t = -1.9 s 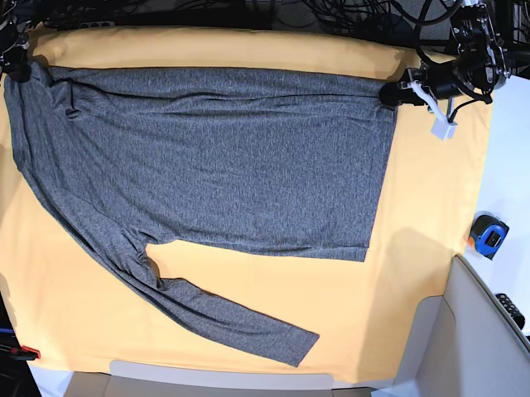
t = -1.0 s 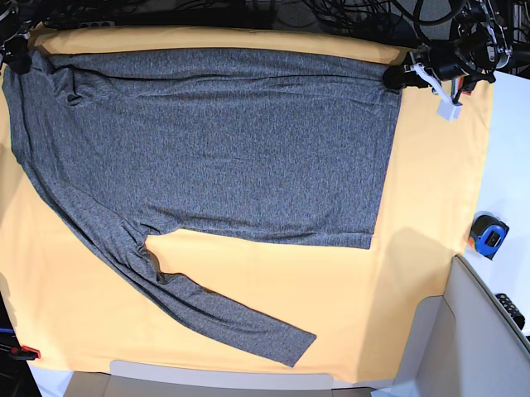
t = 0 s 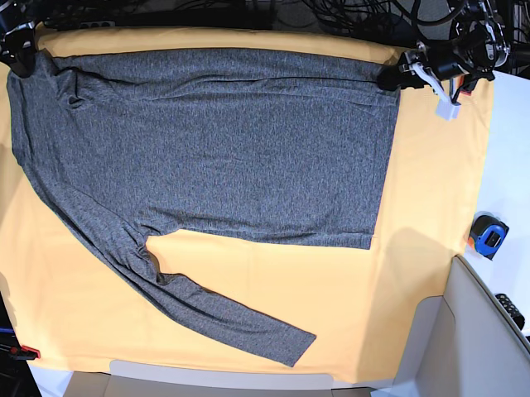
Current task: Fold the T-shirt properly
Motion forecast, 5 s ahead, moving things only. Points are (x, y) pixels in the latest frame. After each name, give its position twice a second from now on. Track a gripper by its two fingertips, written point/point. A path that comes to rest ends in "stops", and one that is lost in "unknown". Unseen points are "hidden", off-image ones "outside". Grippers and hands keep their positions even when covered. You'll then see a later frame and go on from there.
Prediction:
robot's left gripper: (388, 77)/(382, 78) (399, 78)/(391, 79) (446, 85)/(438, 87) (448, 141)/(438, 140) (410, 184)/(400, 180) (412, 209)/(403, 210) (364, 230)/(355, 232) (355, 229)/(345, 232) (358, 234)/(348, 237) (368, 228)/(358, 231) (382, 227)/(372, 230)
robot's right gripper: (40, 65)/(45, 54) (38, 57)/(44, 46) (24, 52)/(27, 38) (6, 124)/(2, 113) (30, 176)/(12, 178) (60, 221)/(44, 222) (67, 222)/(50, 224) (78, 221)/(62, 223) (79, 216)/(62, 218) stops

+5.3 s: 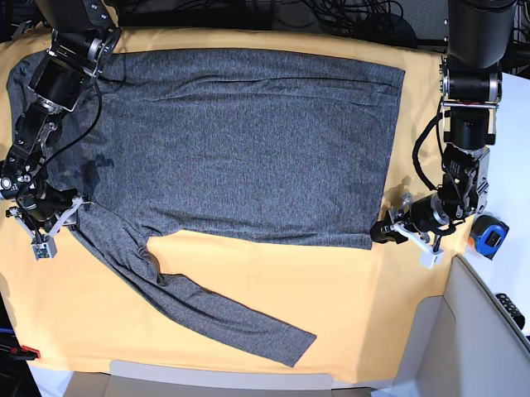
gray long-sleeved T-shirt: (200, 161) (200, 161) (200, 161) (200, 161) (200, 161) (200, 161) (200, 161) (200, 161) (198, 156) (195, 151) (193, 139)
robot's left gripper: (378, 227)/(368, 230) (365, 229)/(355, 232) (350, 229)/(347, 230) (349, 229)/(348, 229) (349, 227)/(348, 227) (348, 227)/(347, 227) (348, 224)/(347, 224) (346, 225)/(345, 225) (344, 230)/(343, 230) (363, 214)/(362, 213) (373, 180)/(373, 180)
robot's right gripper: (79, 217)/(63, 219) (79, 217)/(63, 219) (80, 217)/(64, 219) (82, 236)/(66, 236) (68, 229)/(49, 228) (88, 213)/(66, 212) (78, 213)/(77, 213) (76, 214)/(75, 214) (57, 209)/(56, 210) (37, 193)/(36, 194) (27, 157)/(26, 157)

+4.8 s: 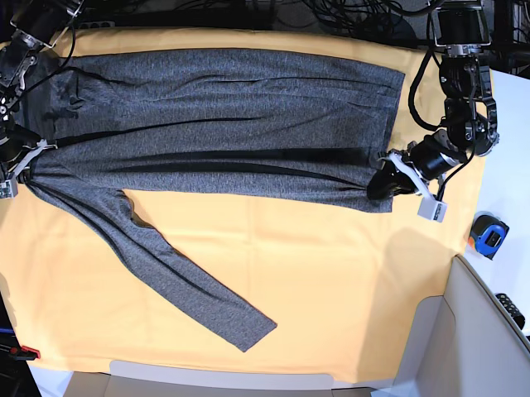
gray long-sleeved T-shirt: (193, 143) (192, 132) (190, 127) (190, 127) (190, 127) (190, 127) (190, 127) (190, 127) (190, 127) (192, 124) (197, 115)
robot's left gripper: (369, 193)/(368, 192) (379, 163)/(379, 163) (378, 138)/(377, 138) (379, 125)/(372, 124) (381, 135)/(372, 133) (393, 153)/(383, 150) (393, 151)/(383, 149) (393, 154)/(383, 152) stops
robot's right gripper: (28, 172)/(27, 172) (36, 136)/(35, 137) (45, 124)/(44, 124) (48, 120)/(47, 120) (48, 128)/(27, 131) (42, 185)/(21, 183) (104, 231)/(86, 227) (115, 220)/(98, 216) (131, 222)/(116, 219) (138, 204)/(137, 204) (140, 148)/(139, 149)

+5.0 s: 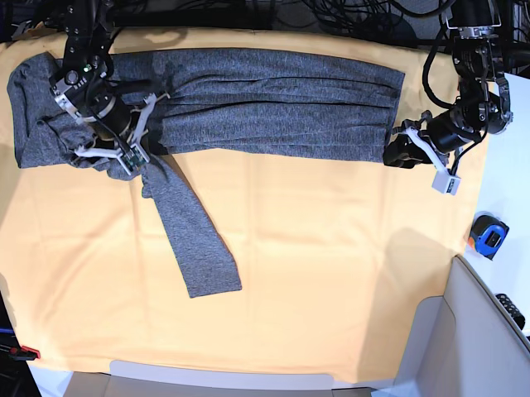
gray long-sleeved T-shirt: (197, 115) (199, 112) (200, 111) (200, 109) (200, 109) (200, 109) (200, 109) (200, 109) (201, 108) stops
robot's left gripper: (393, 158)/(383, 156) (388, 158)/(379, 155) (388, 157)/(379, 154) (386, 156)/(376, 153) (386, 156)/(376, 153) (381, 155)/(371, 153) (379, 155)/(370, 152) (379, 155)/(370, 152) (379, 155)/(370, 152) (383, 165)/(373, 162) (401, 181)/(391, 179)
robot's right gripper: (140, 148)/(139, 149) (168, 111)/(167, 112) (169, 85)/(168, 86) (188, 68)/(187, 69) (212, 92)/(188, 116) (220, 168)/(193, 172) (174, 223)/(155, 209) (180, 230)/(167, 209) (212, 228)/(195, 209) (238, 194)/(238, 193) (322, 134)/(322, 134)

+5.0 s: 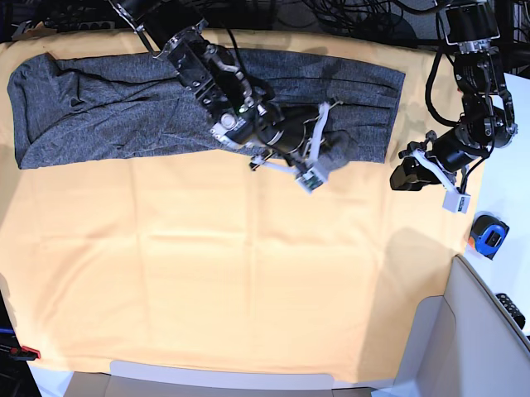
robot's left gripper: (401, 181)/(391, 179) (406, 180)/(396, 178) (406, 180)/(396, 178) (406, 179)/(396, 178) (422, 162)/(412, 161) (414, 126)/(406, 127) (388, 114)/(380, 114) (377, 112)/(369, 111) (372, 112)/(365, 112) (371, 119)/(362, 115) (356, 118)/(348, 116)
robot's right gripper: (322, 134)/(322, 134) (332, 112)/(331, 113) (357, 82)/(337, 118) (381, 68)/(369, 107) (256, 196)/(215, 200) (159, 190)/(129, 176) (139, 182)/(110, 166) (136, 179)/(107, 164) stops

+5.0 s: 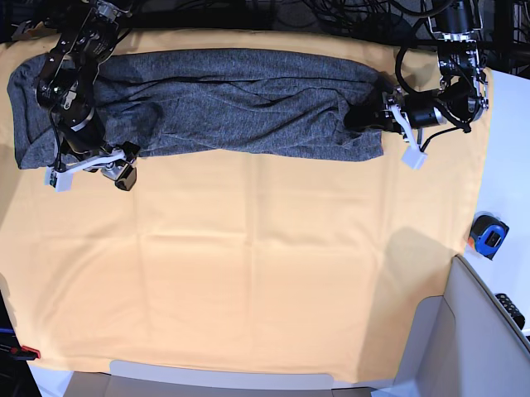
gray long-sleeved T-shirt: (197, 104) (177, 105) (157, 106) (145, 106) (140, 106) (136, 106) (132, 107) stops
robot's left gripper: (356, 118)/(348, 116) (344, 122)/(343, 121) (247, 118)/(246, 117) (223, 119)/(221, 117) (180, 111)/(179, 109) (173, 110)/(172, 108) (155, 124)/(154, 122) (153, 118)/(152, 116) (144, 115)/(143, 114) (134, 116)/(126, 105) (120, 130)/(115, 119)
robot's right gripper: (136, 177)/(107, 163) (104, 174)/(77, 156) (49, 157)/(26, 135) (32, 135)/(12, 112) (33, 135)/(13, 112) (34, 134)/(14, 111) (36, 134)/(16, 110) (37, 132)/(17, 108) (37, 132)/(17, 109) (37, 132)/(17, 109) (41, 129)/(22, 105)

